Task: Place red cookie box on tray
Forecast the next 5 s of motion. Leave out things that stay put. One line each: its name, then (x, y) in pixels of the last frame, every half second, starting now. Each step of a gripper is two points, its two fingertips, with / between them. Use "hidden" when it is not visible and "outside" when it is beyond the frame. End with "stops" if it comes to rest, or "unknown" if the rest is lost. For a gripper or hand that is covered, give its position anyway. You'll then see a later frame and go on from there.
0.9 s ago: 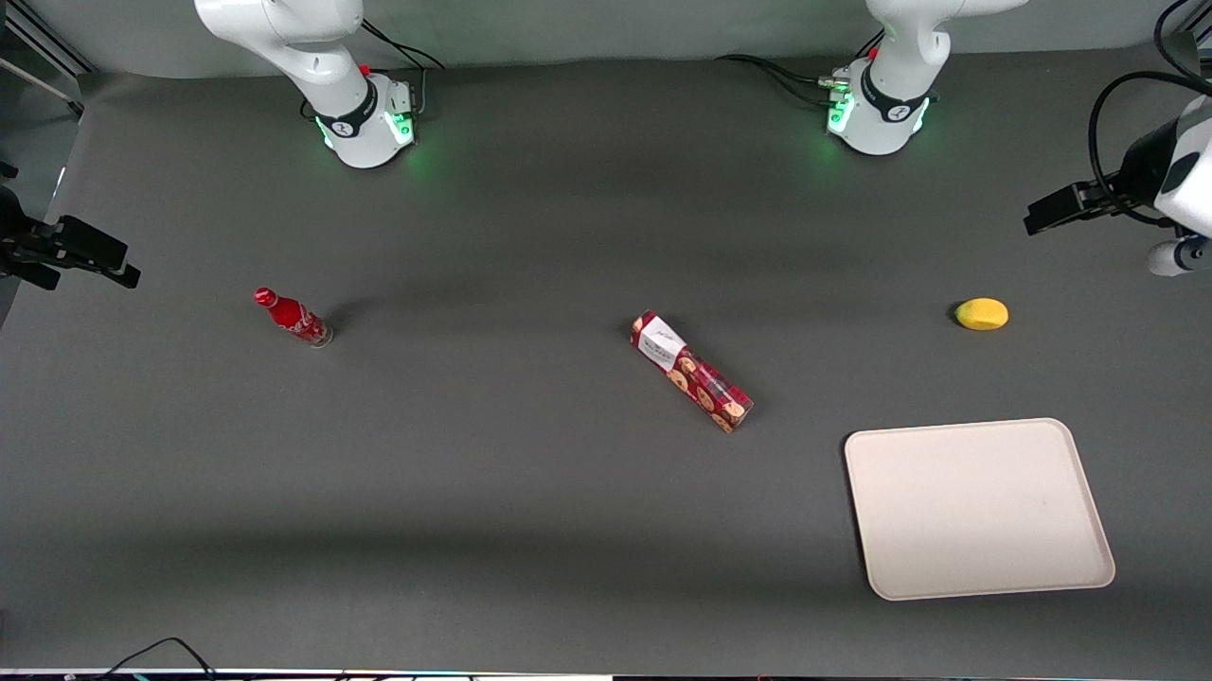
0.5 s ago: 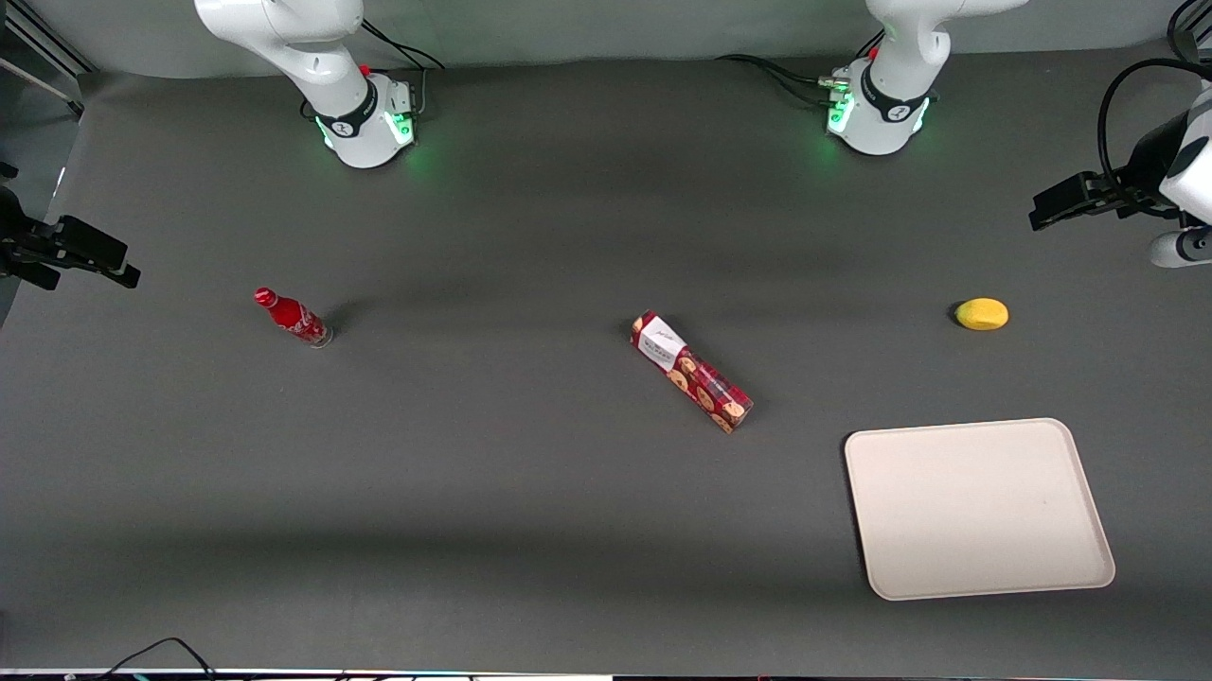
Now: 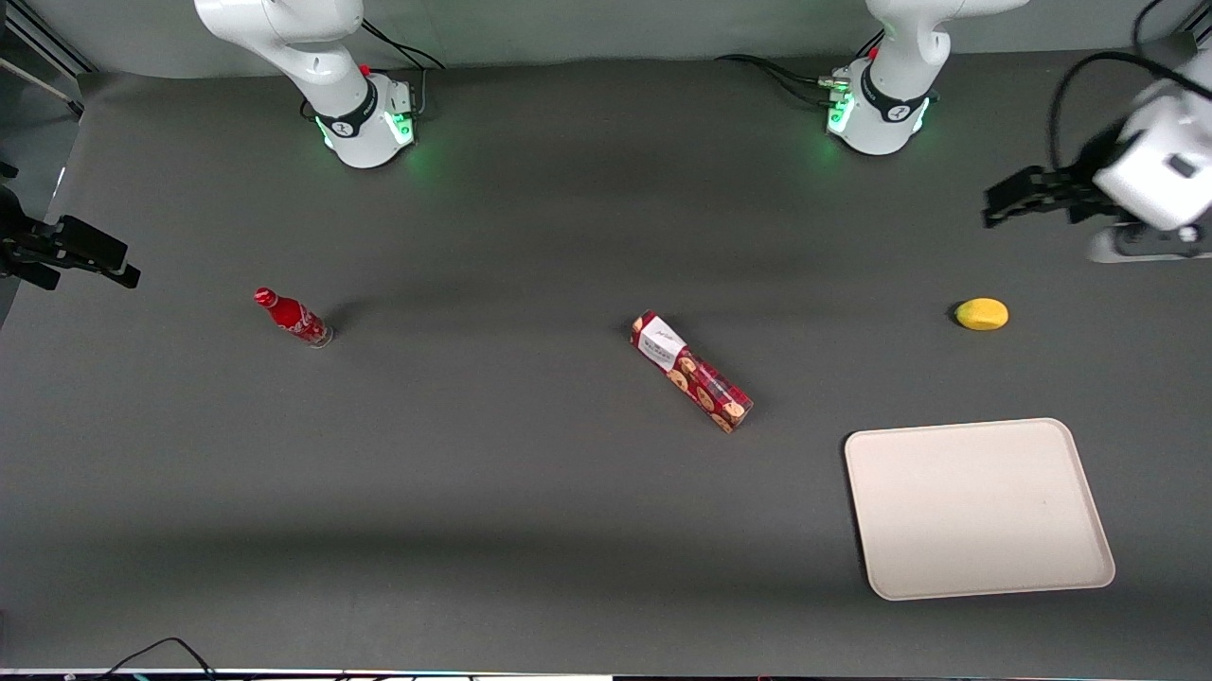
red cookie box: (691, 373) (691, 373) (691, 373) (691, 373) (690, 375) (694, 377) (763, 371) (934, 350) (1039, 413) (1094, 469) (1082, 492)
gripper: (987, 223)/(1066, 218) (828, 290)/(892, 264) (729, 369)/(770, 326) (693, 395)/(726, 355) (692, 395)/(711, 373) (703, 395)/(709, 388) (766, 396)/(774, 388) (966, 369)/(979, 364) (1130, 416)/(1145, 415) (1078, 497)/(1090, 497) (1099, 509)/(1113, 509)

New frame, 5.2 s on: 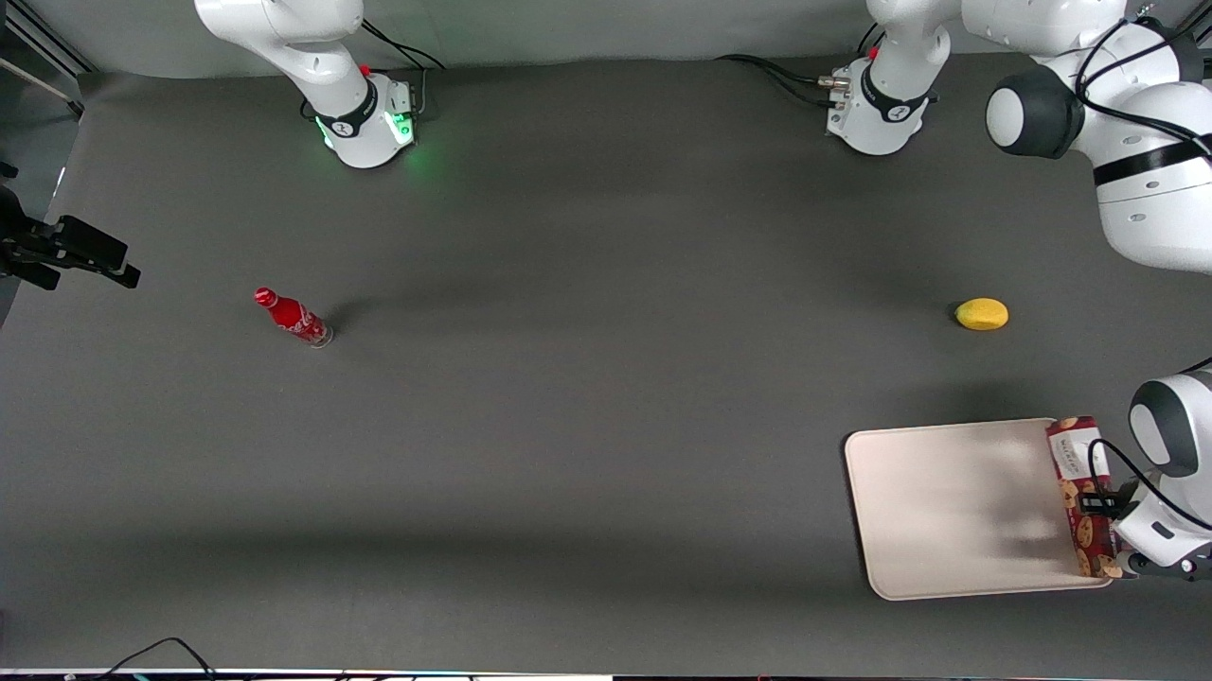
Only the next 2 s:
gripper: (1086, 509)/(1120, 511) (1087, 486)/(1154, 487) (1144, 439)/outside (1113, 294)/(1202, 287) (1023, 223)/(1101, 215)

